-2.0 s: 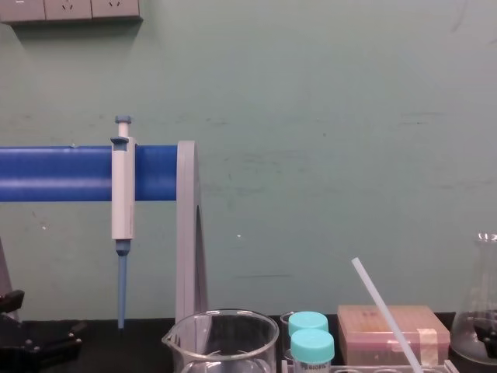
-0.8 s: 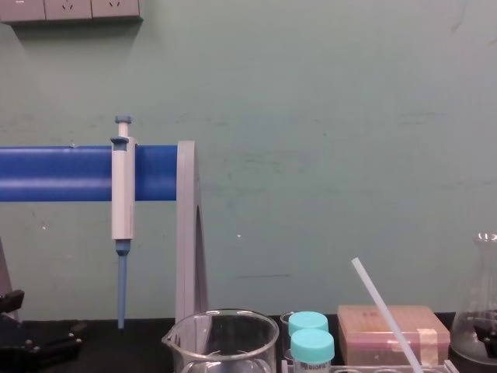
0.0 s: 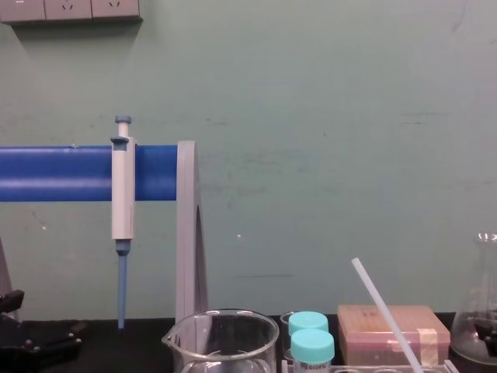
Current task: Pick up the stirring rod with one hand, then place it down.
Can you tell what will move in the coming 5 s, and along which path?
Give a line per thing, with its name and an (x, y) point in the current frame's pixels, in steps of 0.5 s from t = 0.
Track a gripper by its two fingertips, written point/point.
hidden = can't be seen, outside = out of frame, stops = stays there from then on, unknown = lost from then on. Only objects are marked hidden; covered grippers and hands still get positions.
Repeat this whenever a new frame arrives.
white plastic stirring rod: (409, 355) (409, 355) (409, 355) (409, 355) (409, 355) (410, 355) (411, 354) (413, 354) (409, 342) (426, 324) (434, 262)
right black gripper: (478, 328)/(495, 305) (464, 294)/(495, 274) (415, 282)/(457, 264) (392, 299)/(432, 278) (368, 316)/(408, 291) (351, 328)/(387, 302) (361, 322)/(381, 307) (370, 316)/(375, 312) (367, 299)/(373, 295) (391, 276)/(395, 271) (405, 209)/(411, 205)

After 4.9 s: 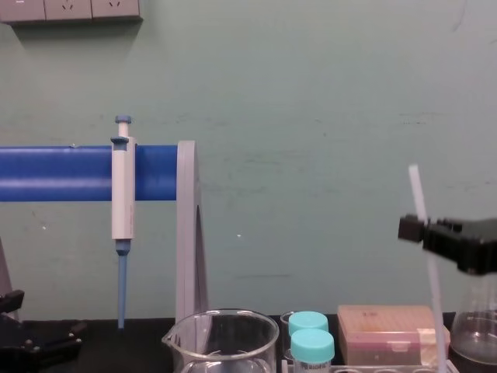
white plastic stirring rod: (433, 282) (437, 180) (436, 166) (435, 169) (433, 173) (431, 176) (431, 175) (429, 177) (427, 180) (426, 182) (429, 224)
right black gripper: (403, 229)/(408, 225) (415, 127)/(420, 124) (413, 113)/(419, 110) (412, 115)/(417, 113) (410, 118)/(415, 116) (408, 121)/(413, 119) (408, 120)/(413, 118) (405, 123)/(410, 120) (403, 127)/(408, 124) (401, 128)/(407, 125) (400, 170)/(406, 166)

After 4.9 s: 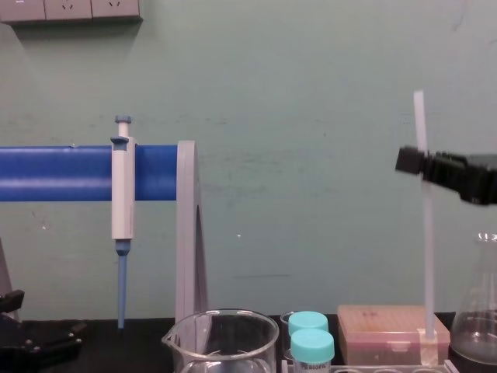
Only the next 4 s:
white plastic stirring rod: (428, 214) (431, 265) (427, 300) (424, 329) (424, 342) (421, 347) (416, 351) (412, 354) (412, 354)
right black gripper: (400, 160)/(405, 156) (402, 211)/(407, 206) (396, 247)/(401, 242) (392, 279)/(398, 274) (392, 295)/(397, 290) (389, 297)/(401, 287) (384, 297)/(409, 280) (401, 299)/(432, 277) (481, 310)/(495, 289)

